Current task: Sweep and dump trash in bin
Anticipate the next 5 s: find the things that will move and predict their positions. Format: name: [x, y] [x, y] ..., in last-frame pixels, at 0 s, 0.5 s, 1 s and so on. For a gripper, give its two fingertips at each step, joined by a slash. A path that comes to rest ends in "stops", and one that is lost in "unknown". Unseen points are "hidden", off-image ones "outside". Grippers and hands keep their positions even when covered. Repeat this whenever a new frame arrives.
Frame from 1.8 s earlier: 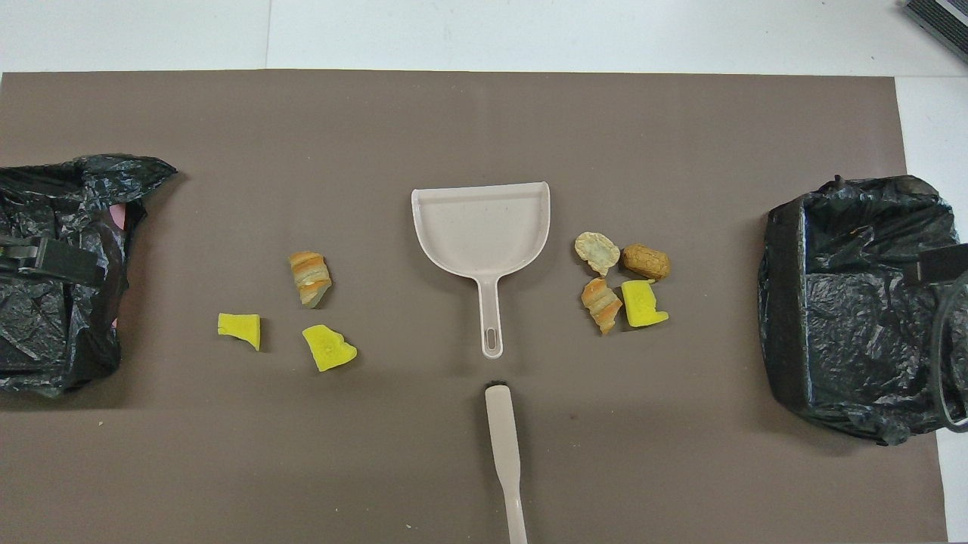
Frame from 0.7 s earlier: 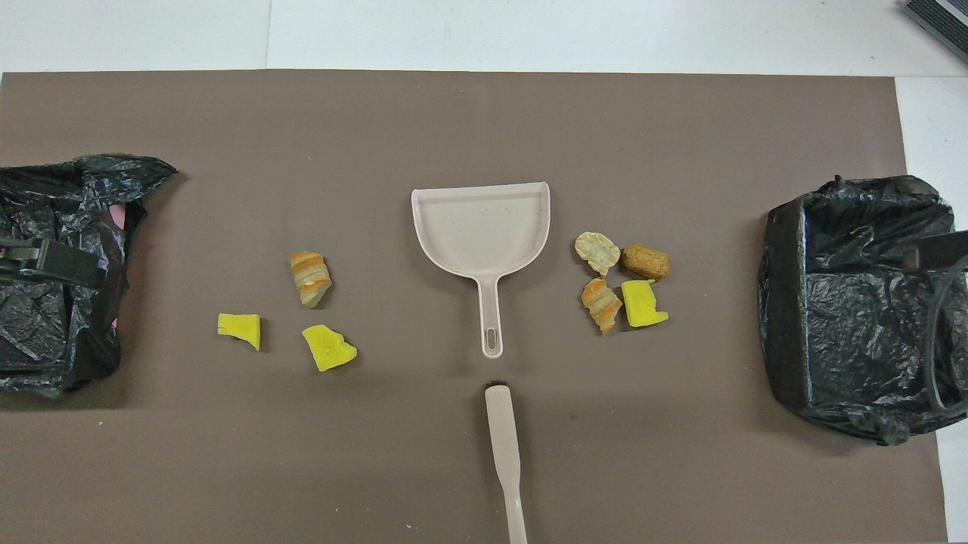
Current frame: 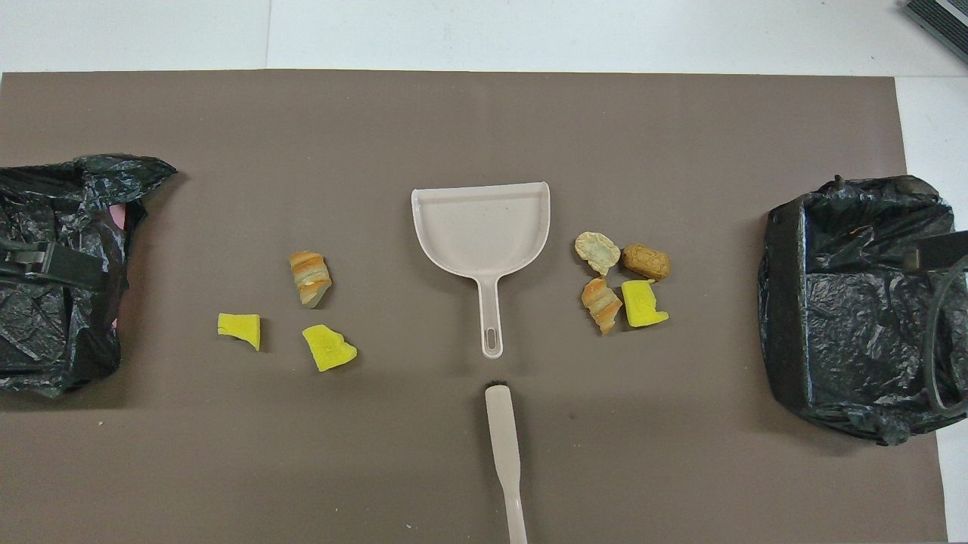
beige hand brush: [507, 465] [507, 465] [507, 465] [507, 465] [507, 465] [507, 465] [507, 465] [507, 465] [504, 466] [496, 465] [438, 430]
robot's left gripper: [97, 281]/[12, 277] [116, 288]/[33, 283] [161, 293]/[82, 283] [241, 313]/[172, 297] [357, 370]/[295, 351] [470, 444]/[410, 431] [540, 517]/[481, 513] [541, 508]/[494, 507] [518, 503]/[500, 503] [507, 499]/[491, 499] [462, 463]/[445, 464]
robot's right gripper: outside/[918, 259] outside/[917, 261] outside/[917, 264] outside/[917, 264] [966, 269]/[875, 268] [829, 248]/[756, 255] [761, 244]/[694, 255] [738, 255]/[674, 268] [735, 255]/[671, 269] [730, 255]/[666, 268] [700, 254]/[636, 264]

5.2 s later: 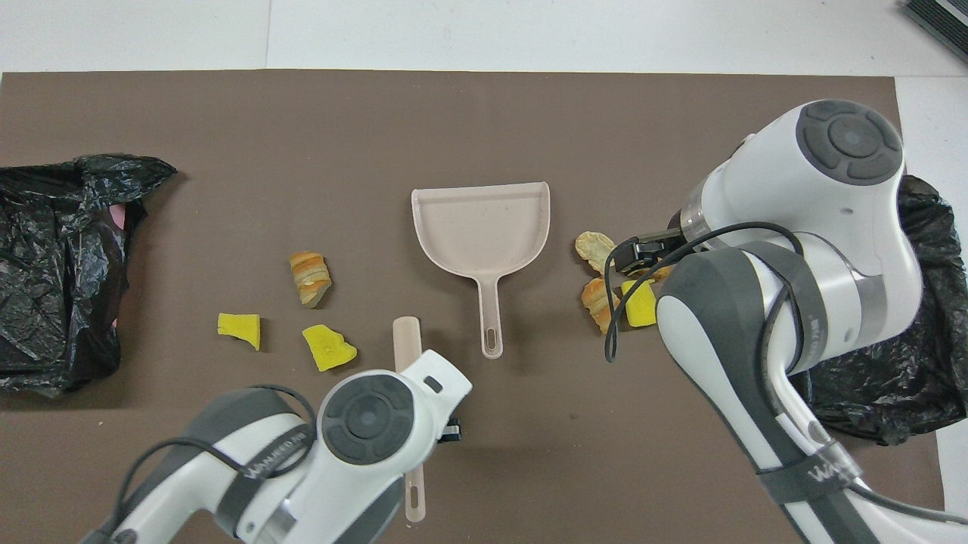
beige dustpan: [482, 245] [482, 245] [482, 245] [482, 245] [482, 245] [473, 253] [470, 267] [464, 301] [464, 324] [468, 332] [469, 332]
beige hand brush: [410, 413] [284, 366] [199, 364] [210, 364] [260, 362] [271, 348] [258, 342] [262, 345] [289, 350] [358, 359] [401, 347]
striped croissant piece: [310, 278] [310, 278] [310, 278] [310, 278] [310, 278] [310, 278] [310, 278] [310, 278] [324, 278] [371, 281] [402, 279]
small yellow sponge piece: [240, 328] hidden [240, 328] [260, 327] [298, 326] [313, 325] [306, 328] [306, 328] [327, 328] [400, 338] [464, 351]
wide yellow sponge piece: [328, 348] [328, 348] [328, 348] [328, 348] [341, 351] [349, 354] [349, 354] [349, 354] [356, 356] [389, 369] hidden
robot's left gripper: [421, 434]/[404, 435] [287, 372]/[269, 377] [182, 376]/[163, 382] [215, 385]/[198, 387] [287, 390]/[270, 391] [283, 366]/[267, 368] [266, 361]/[249, 363] [269, 364]/[252, 366] [294, 366]/[278, 368] [368, 377]/[352, 380] [428, 367]/[412, 369]
robot's right gripper: [696, 256]/[631, 264] [596, 263]/[536, 271] [536, 282]/[480, 292] [532, 289]/[482, 299] [520, 298]/[481, 306] [506, 307]/[489, 313] [555, 295]/[542, 309] [554, 299]/[549, 318] [543, 325]/[541, 344] stops

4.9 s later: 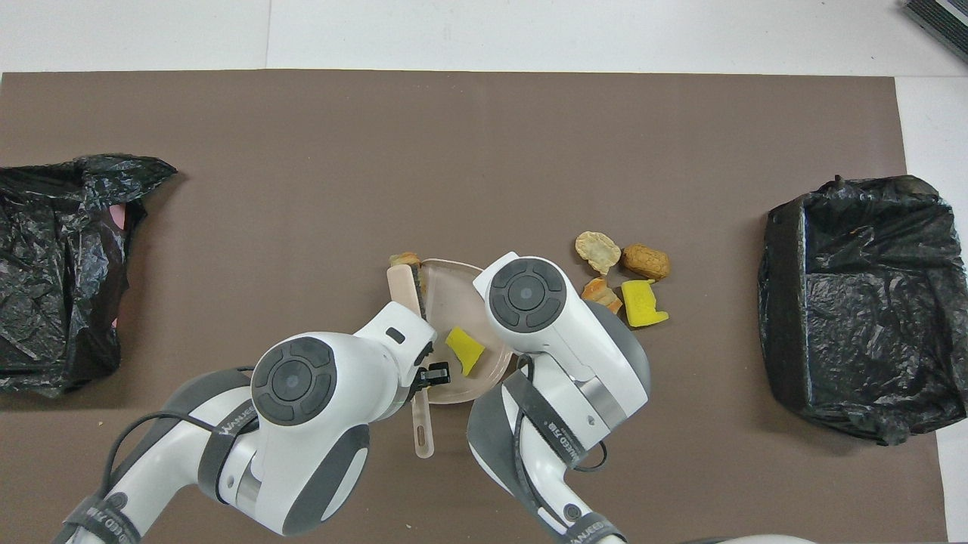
beige dustpan: [469, 332] [469, 332] [469, 332] [470, 333] [481, 327] [551, 285] [725, 266] [905, 277] [966, 298] stops
beige hand brush: [413, 357] [365, 319] [340, 337] [375, 349] [401, 356] [367, 341] [409, 400] [433, 445] stops
striped croissant piece: [405, 278] [394, 284] [393, 284] [435, 294] [485, 296] [555, 254] [728, 235] [904, 240] [950, 257] [885, 265] [820, 273]
small yellow sponge piece: [464, 351] [464, 351] [464, 351] [475, 348] [494, 340] [558, 304] [725, 292] [907, 298] [965, 305] [943, 305] [922, 305]
wide yellow sponge piece: hidden [405, 373] [405, 373] [437, 375] [475, 370] [529, 330] [684, 314] [864, 326] [933, 343] stops
robot's left gripper: [426, 375]/[410, 378] [381, 338]/[365, 343] [345, 358]/[330, 359] [433, 405]/[418, 404] [406, 369]/[391, 370] [373, 354]/[358, 357] [422, 414]/[406, 417] [450, 476]/[435, 478] [457, 470]/[423, 476] [432, 401]/[375, 412] [369, 335]/[308, 341]
robot's right gripper: [549, 329]/[547, 348] [549, 329]/[547, 348] [550, 330]/[548, 349] [551, 332]/[549, 350] [551, 332]/[549, 351] [614, 306]/[609, 325] [818, 310]/[806, 330] outside outside outside outside

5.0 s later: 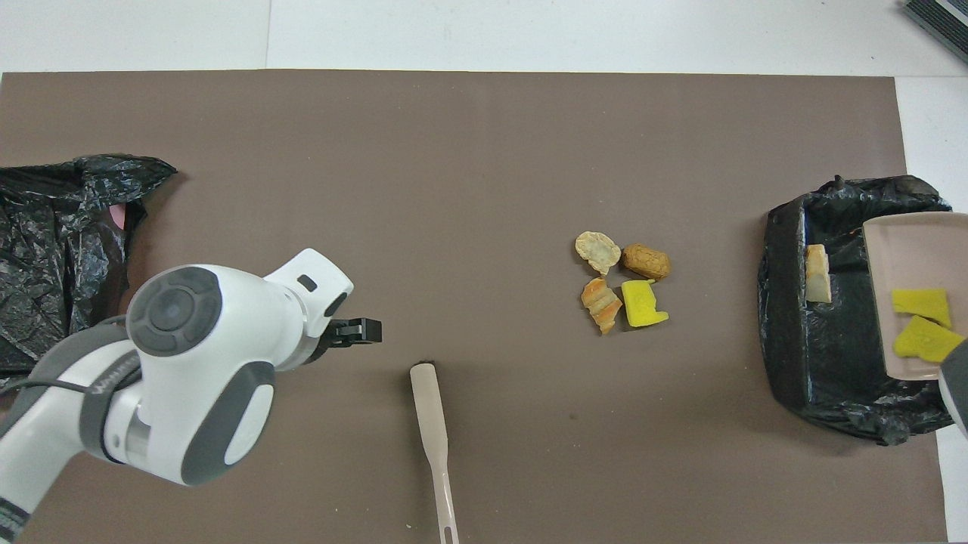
beige dustpan: [966, 296] [957, 301] [943, 303] [945, 298] [921, 295] [874, 293] [810, 277] [671, 245] [534, 217] [445, 200] [438, 205]
small yellow sponge piece: [921, 305] [904, 313] [862, 315] [842, 311] hidden hidden hidden hidden [842, 308] stops
wide yellow sponge piece: [927, 340] [875, 347] [857, 351] [860, 360] hidden hidden [862, 366] stops
robot's left gripper: [365, 332]/[304, 337] [256, 275]/[189, 277] [167, 274]/[93, 275] [160, 278]/[84, 276] [136, 278]/[54, 277] stops
robot's right gripper: outside outside outside outside outside outside [905, 357]/[880, 371] [726, 322]/[702, 330] [549, 297]/[528, 301] [463, 270]/[444, 272] [465, 271]/[447, 273]

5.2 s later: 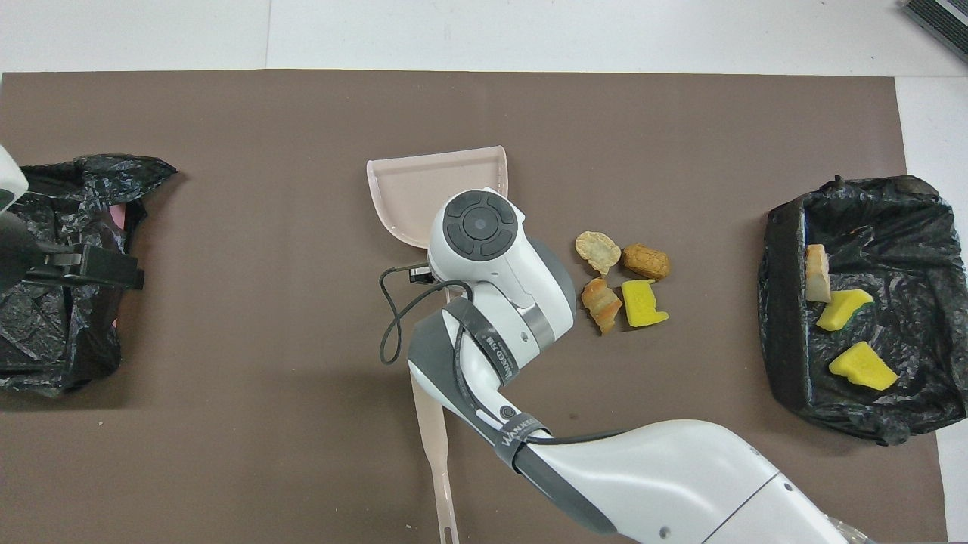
beige dustpan: [440, 209] [439, 209] [439, 209] [439, 209] [439, 209] [439, 209] [435, 204] [426, 195] [429, 222] [435, 270] [456, 310]
beige hand brush: [434, 449] [434, 449] [434, 449] [434, 449] [435, 449] [440, 449] [488, 433] [613, 384] [719, 307] [702, 284] [653, 298]
brown nugget: [646, 261] [646, 261] [646, 261] [646, 261] [646, 261] [646, 261] [646, 261] [646, 261] [646, 261] [643, 262] [614, 269]
L-shaped yellow sponge piece: [643, 304] [643, 304] [643, 304] [643, 304] [643, 304] [643, 304] [643, 304] [643, 304] [643, 304] [642, 304] [621, 308]
robot's left gripper: [134, 278]/[52, 277] [147, 268]/[65, 265] [271, 230]/[197, 227] [389, 242]/[324, 236] [456, 249]/[396, 248] [478, 264]/[423, 266] [457, 264]/[439, 265] [433, 244]/[413, 245] [401, 275]/[382, 268] [370, 311]/[359, 295] [398, 346]/[392, 328]
robot's right gripper: [466, 273]/[447, 275] [477, 273]/[421, 282] [483, 386]/[422, 404] [487, 484]/[430, 507] [485, 490]/[435, 509] [469, 493]/[454, 499] [505, 479]/[489, 484] [636, 435]/[617, 439] [755, 349]/[737, 353] [742, 313]/[726, 319] [694, 331]/[678, 335]

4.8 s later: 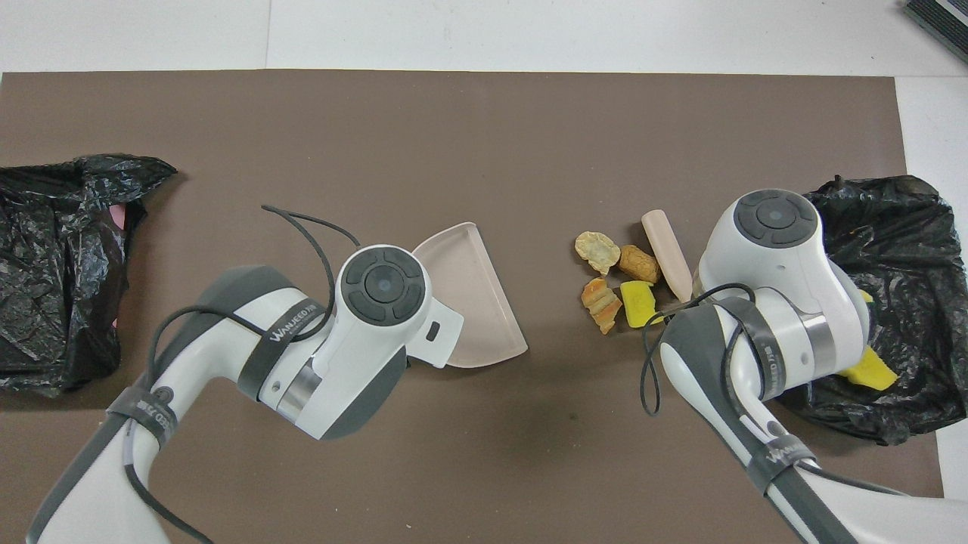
beige dustpan: [448, 302] [470, 323] [470, 318] [467, 312] [458, 312] [464, 321] [465, 324] [439, 314] [395, 289] [359, 254] [369, 249]
beige hand brush: [682, 293] [608, 305] [598, 301] [604, 306] [643, 346] [585, 374] [541, 376] [551, 352] [548, 303] [539, 254] [538, 228]
pale bread piece: [597, 251] [555, 239] [521, 231] [486, 221] [454, 201] stops
brown nugget: [640, 263] [574, 278] [536, 277] [505, 277] [497, 278] [494, 286] [474, 284] [451, 272] [408, 247] [370, 213] [374, 211]
orange striped croissant piece: [600, 304] [558, 326] [556, 330] [554, 332] [550, 330] [530, 342] [495, 354] [468, 345] [424, 321] [388, 287] [403, 279]
L-shaped yellow sponge piece: [640, 304] [592, 315] [577, 302] [567, 290] [568, 288] [533, 294] [499, 296] [500, 288] [490, 287] [481, 287] [481, 287]
robot's left gripper: [385, 333]/[378, 315] [405, 354]/[400, 335] [411, 355]/[406, 336] [404, 339]/[398, 320] [390, 334]/[387, 316] [401, 347]/[397, 329] [402, 348]/[399, 330] [370, 328]/[368, 309] [325, 306]/[324, 286] [274, 265]/[272, 245] [297, 272]/[293, 254]
robot's right gripper: [718, 324]/[702, 329] [637, 339]/[623, 344] [579, 347]/[565, 351] [637, 357]/[622, 360] [681, 388]/[666, 393] [609, 417]/[594, 423] [565, 425]/[548, 427] [576, 407]/[559, 411] [586, 336]/[570, 344] [578, 288]/[565, 299] [582, 242]/[571, 253]

